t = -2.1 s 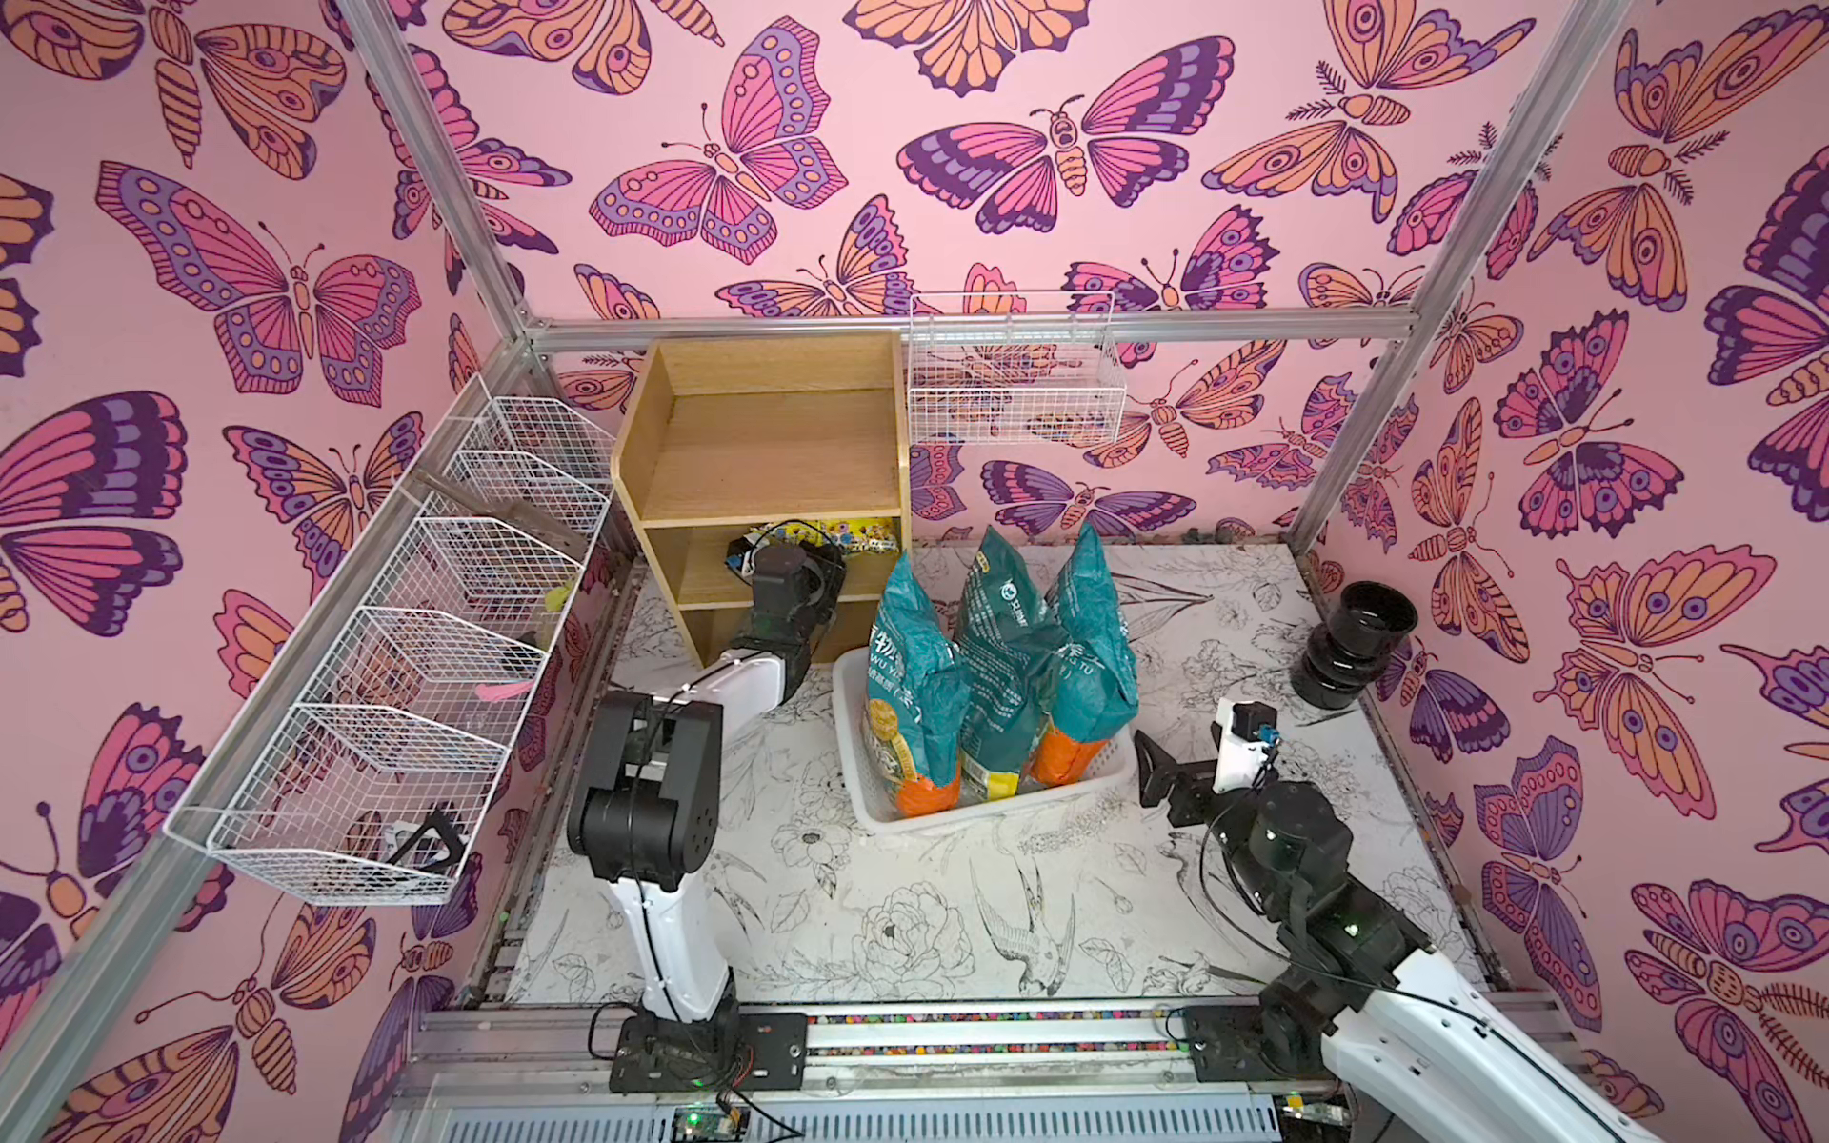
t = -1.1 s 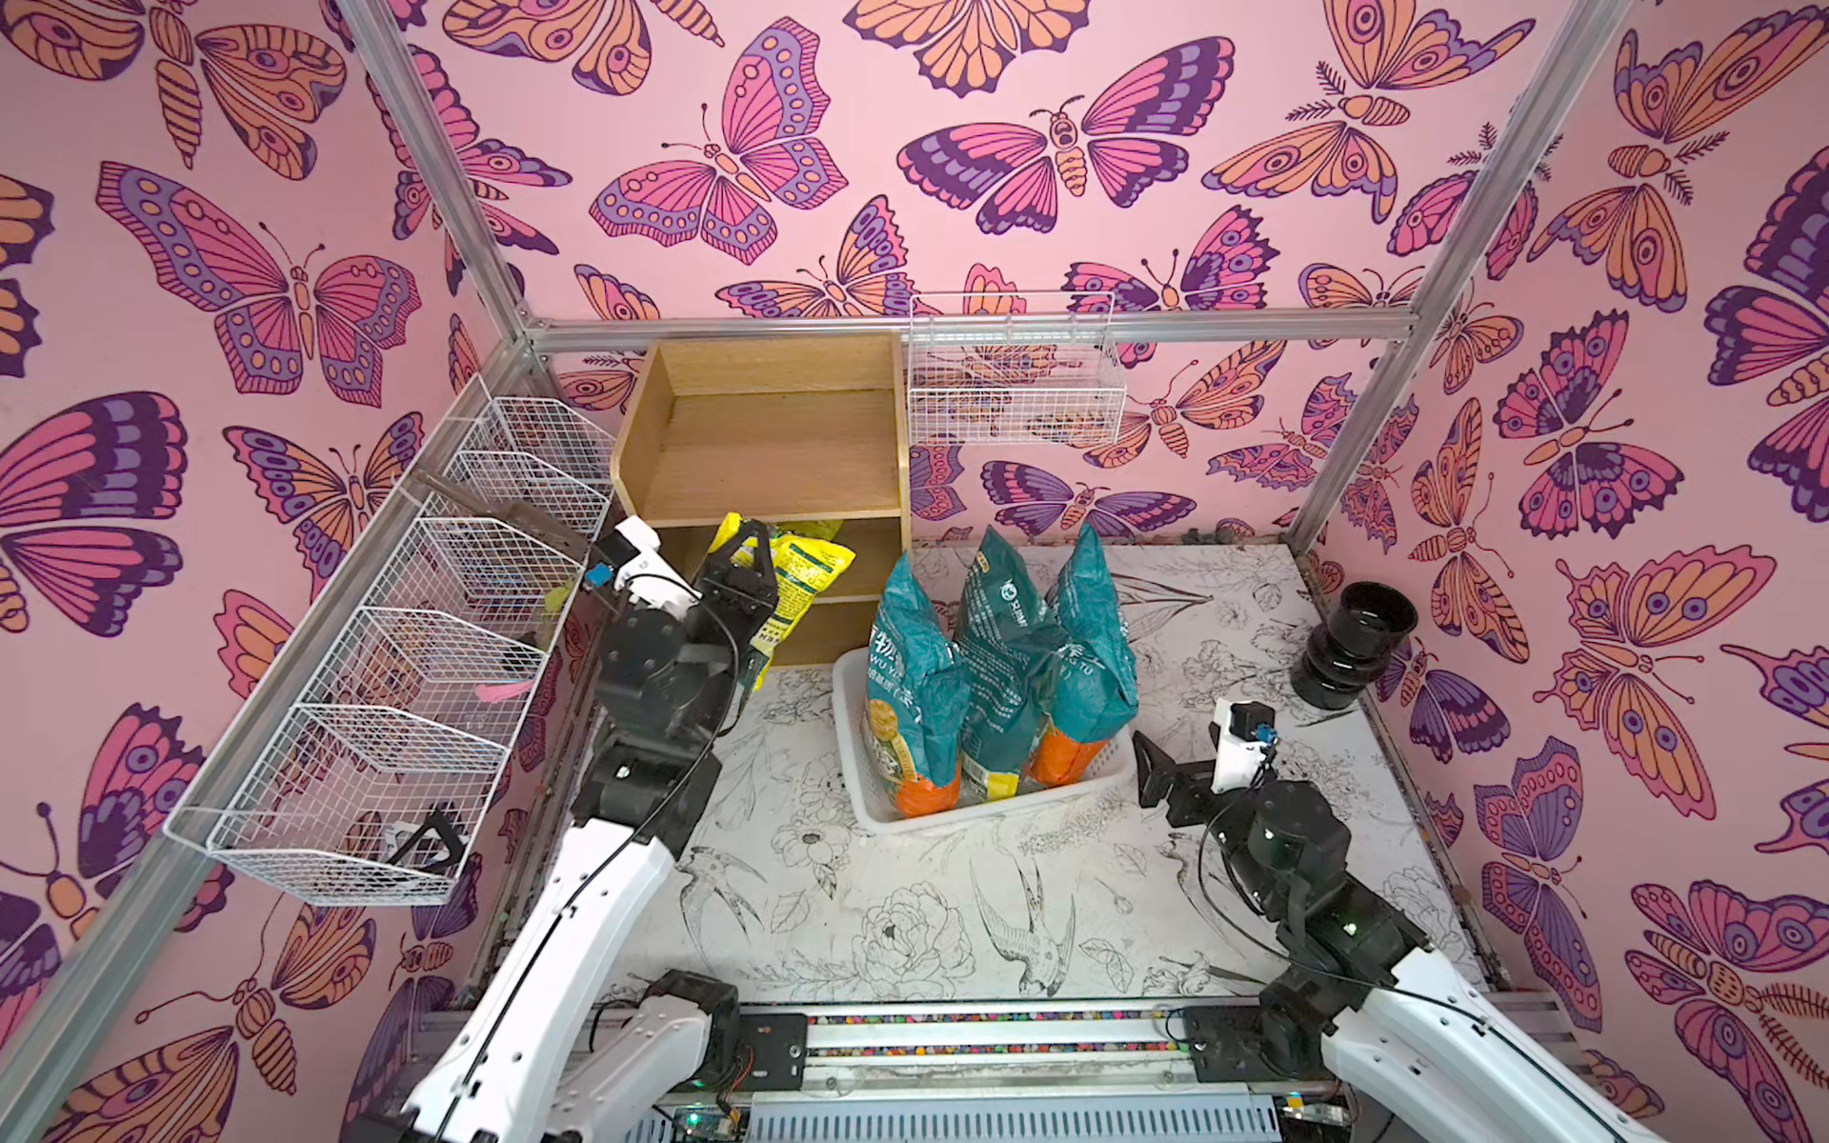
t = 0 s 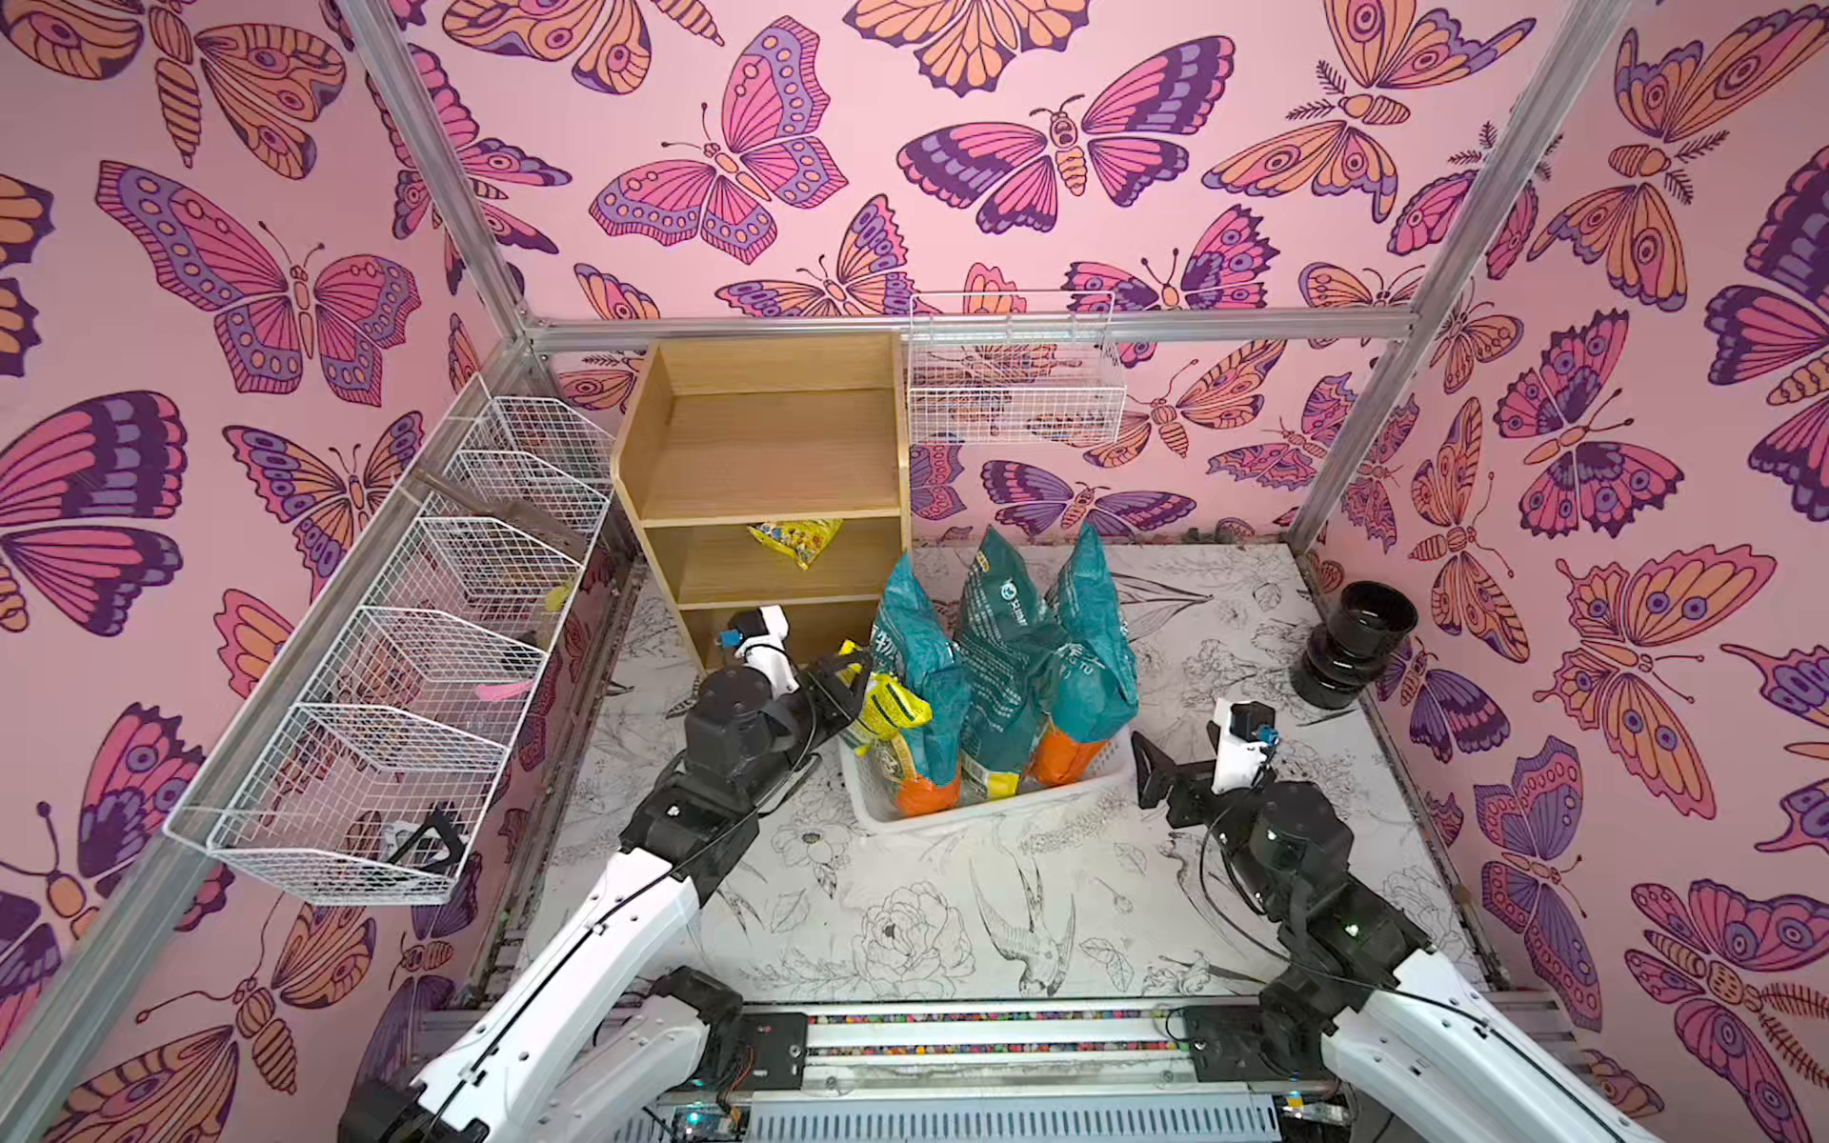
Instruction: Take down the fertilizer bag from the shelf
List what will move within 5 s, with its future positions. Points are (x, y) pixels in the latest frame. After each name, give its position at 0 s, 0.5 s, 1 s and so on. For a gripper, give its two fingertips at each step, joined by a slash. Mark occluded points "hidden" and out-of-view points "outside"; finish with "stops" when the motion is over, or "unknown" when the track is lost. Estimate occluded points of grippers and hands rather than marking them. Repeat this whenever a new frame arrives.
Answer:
small yellow fertilizer bag: (880, 703) (900, 720) (912, 743) (924, 765) (931, 775) (934, 777) (923, 779) stops
robot's left gripper: (867, 658)/(869, 657) (903, 677)/(904, 677) (891, 720)/(892, 719) (920, 721)/(921, 720) (922, 756)/(923, 755) (937, 748)/(938, 747) (909, 749)/(947, 715) (773, 697)/(819, 663) (757, 600)/(775, 564) (777, 573)/(794, 528) (795, 563)/(817, 521)

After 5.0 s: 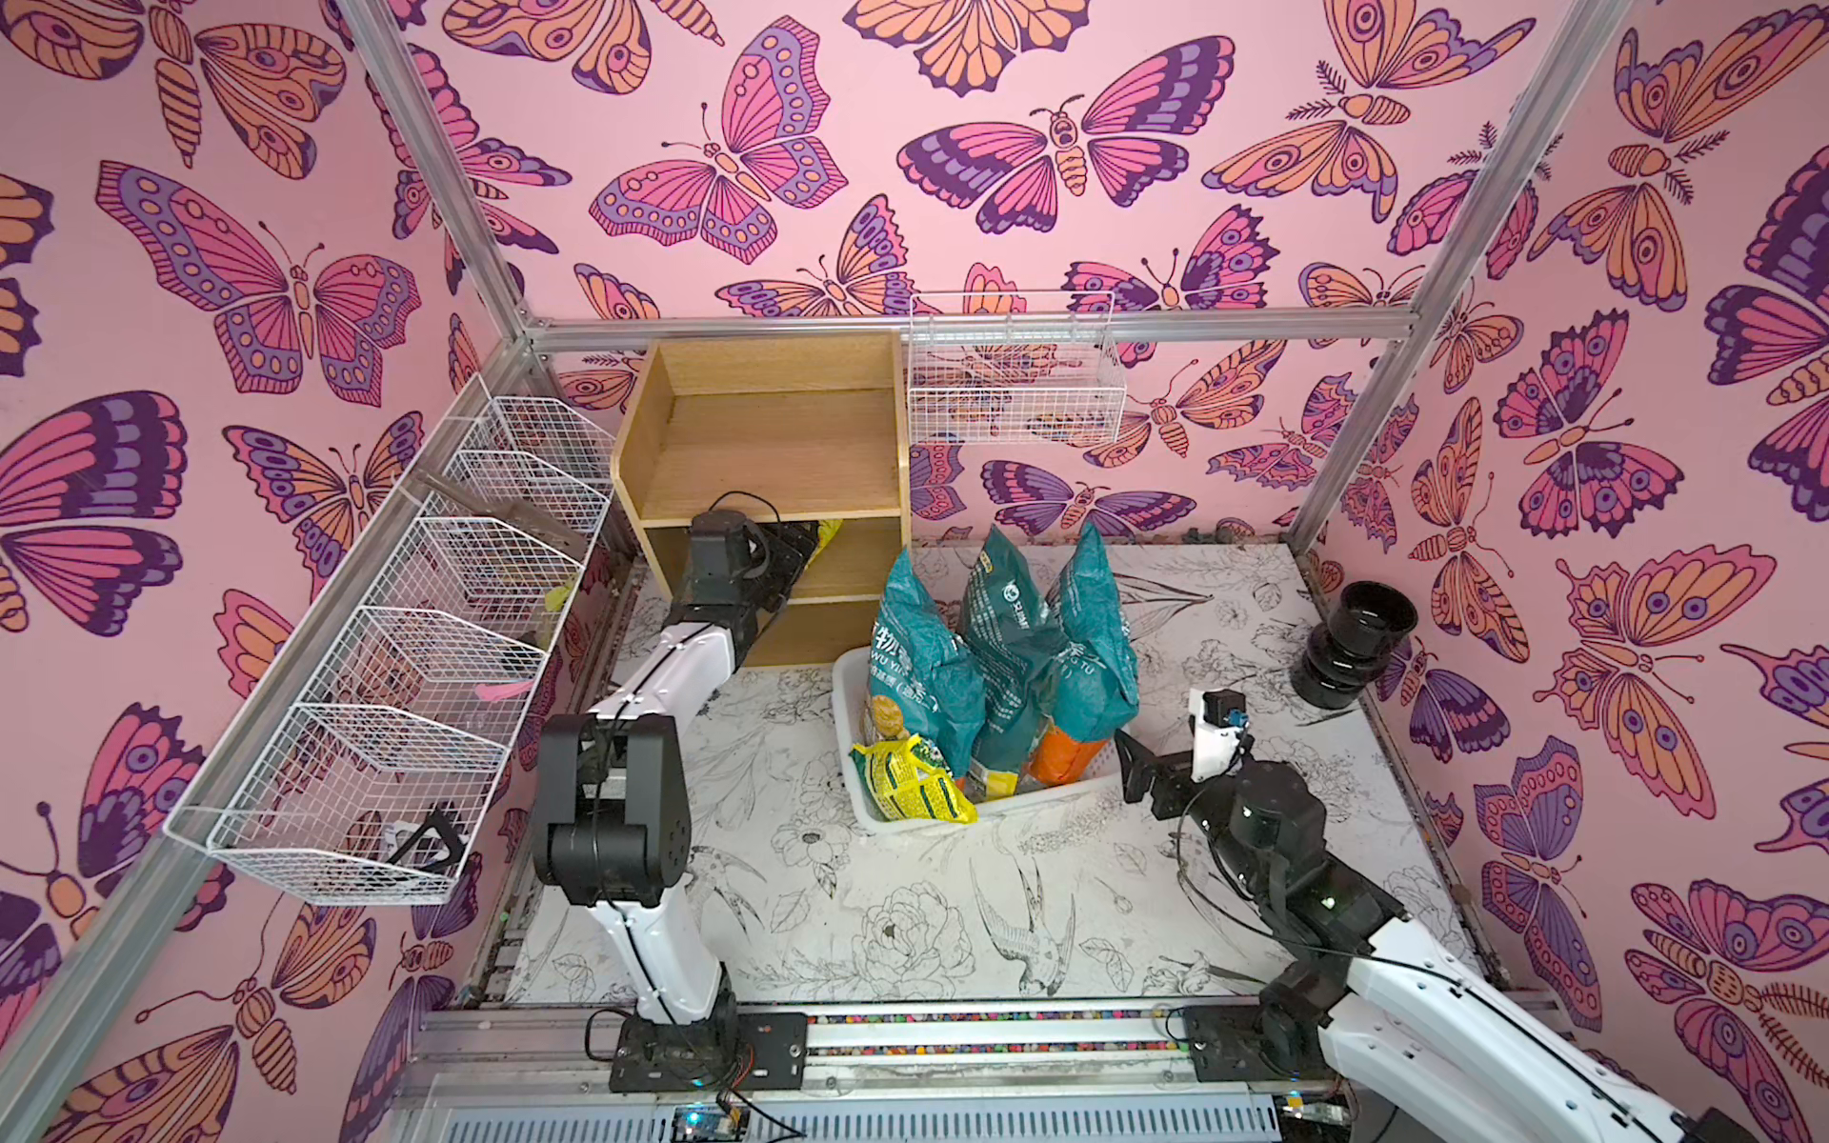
small yellow fertilizer bag: (795, 534) (795, 534) (804, 563) (849, 622) (916, 669) (965, 698) (1007, 724) (1025, 742) (1033, 750) (1024, 756) (1017, 757)
robot's left gripper: (795, 563)/(817, 521) (810, 546)/(810, 545) (805, 574)/(805, 573) (818, 578)/(820, 577) (945, 658)/(946, 658) (1019, 707)/(1021, 708) (1014, 695)/(1016, 695) (1038, 717)/(1040, 717) (1066, 715)/(1068, 715) (1056, 741)/(1062, 741) (992, 714)/(1064, 725)

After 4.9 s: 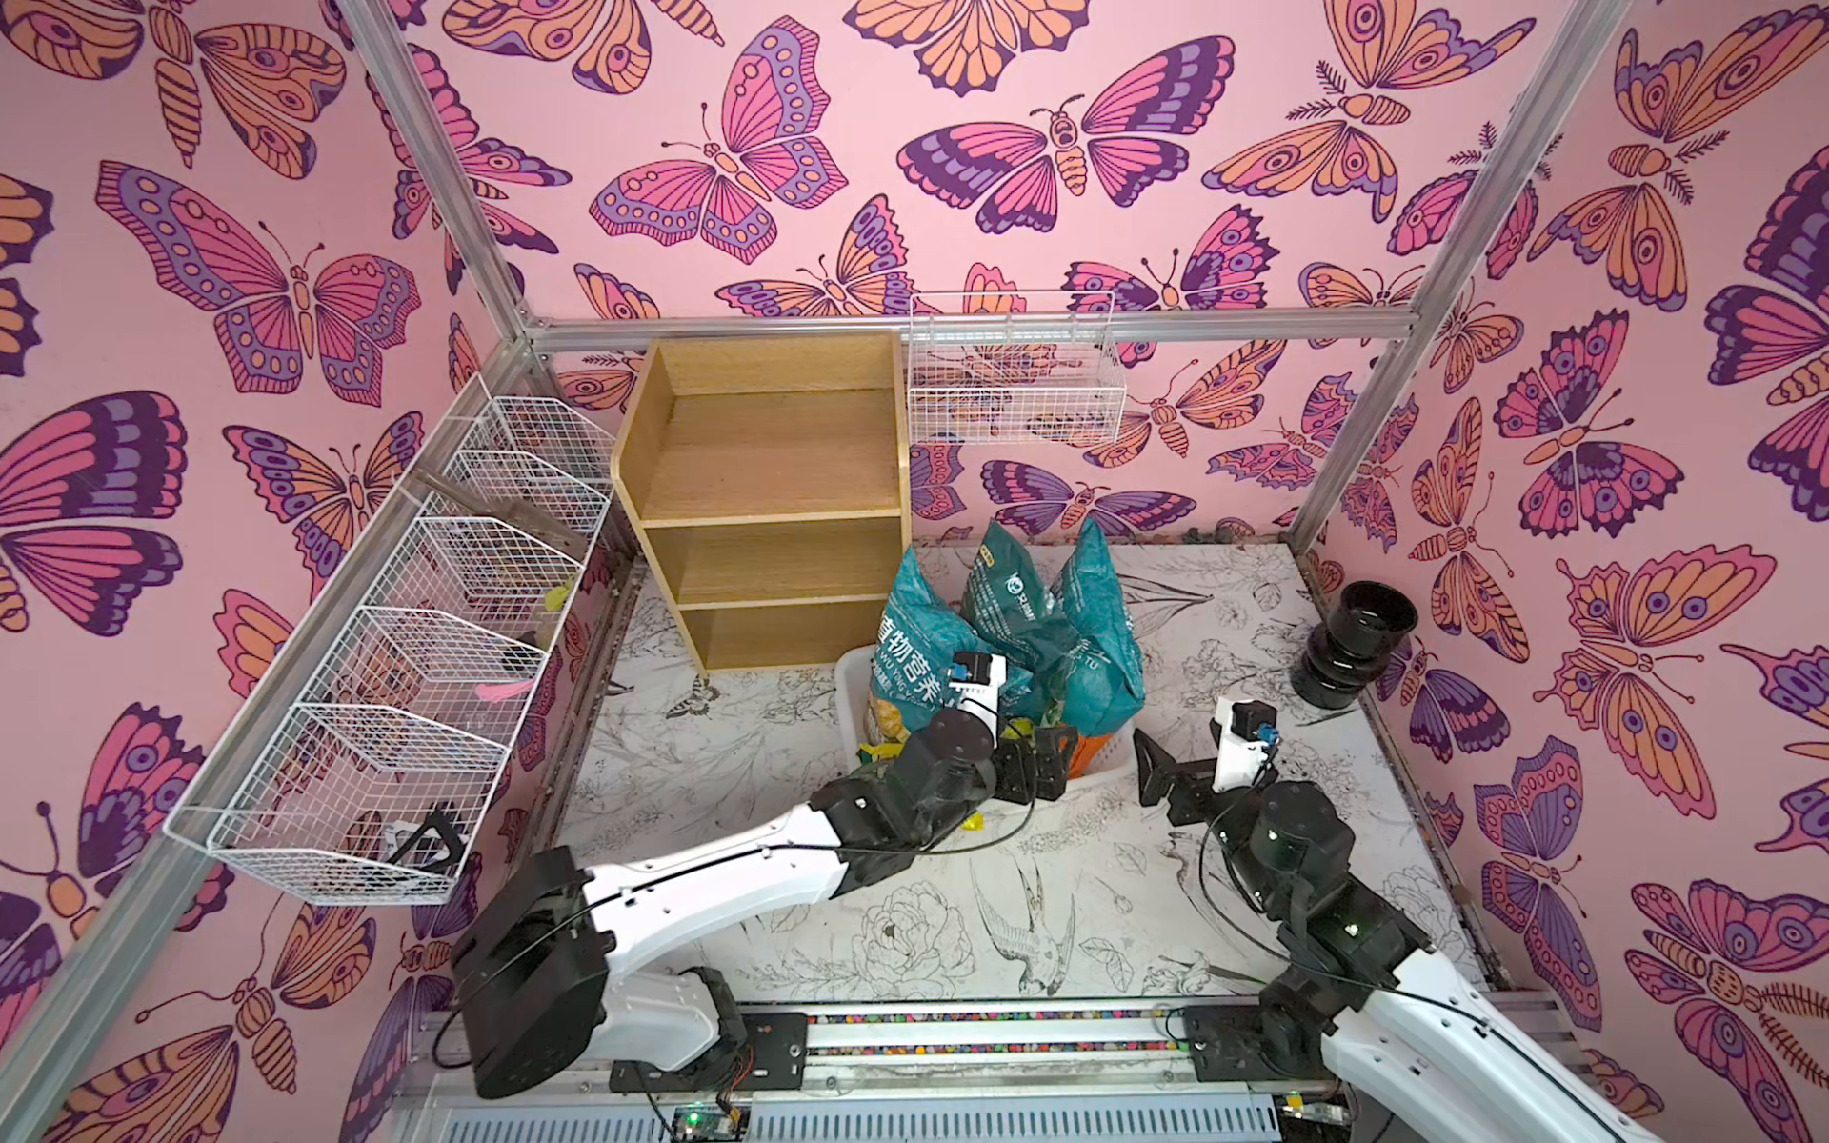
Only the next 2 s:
robot's left gripper: (1003, 722)/(1075, 733) (781, 677)/(859, 676) (641, 727)/(718, 686) (637, 728)/(707, 694) (666, 717)/(737, 694)
robot's right gripper: (1137, 734)/(1211, 724) (1220, 690)/(1307, 710) (1225, 664)/(1302, 677) (1225, 686)/(1302, 699) (1210, 698)/(1284, 707)

